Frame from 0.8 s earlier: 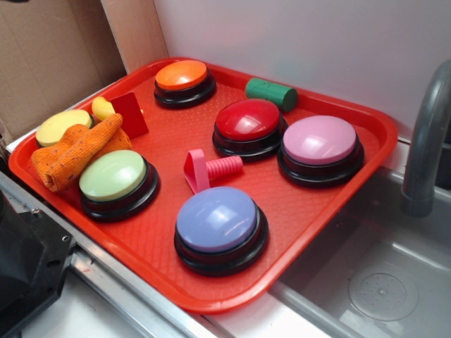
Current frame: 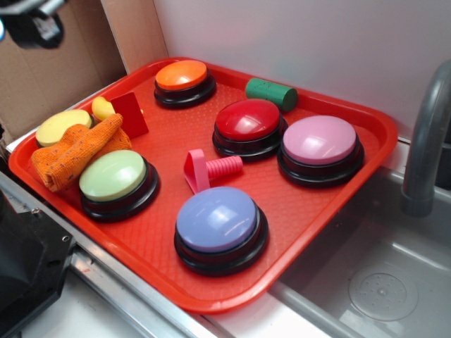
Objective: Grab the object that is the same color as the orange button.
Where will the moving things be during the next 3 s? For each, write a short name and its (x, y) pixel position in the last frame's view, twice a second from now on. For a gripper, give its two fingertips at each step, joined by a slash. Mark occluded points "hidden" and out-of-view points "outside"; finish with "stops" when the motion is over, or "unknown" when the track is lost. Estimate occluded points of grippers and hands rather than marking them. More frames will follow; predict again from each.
orange knitted cloth: (78, 151) (78, 152) (77, 153) (76, 154) (74, 158) (78, 131) (84, 102)
robot's right gripper: (1, 43)/(48, 45) (31, 105)/(86, 102) (70, 147)/(121, 143) (81, 154)/(120, 150) (87, 149)/(106, 146) (82, 114)/(96, 113) (99, 53)/(111, 55)

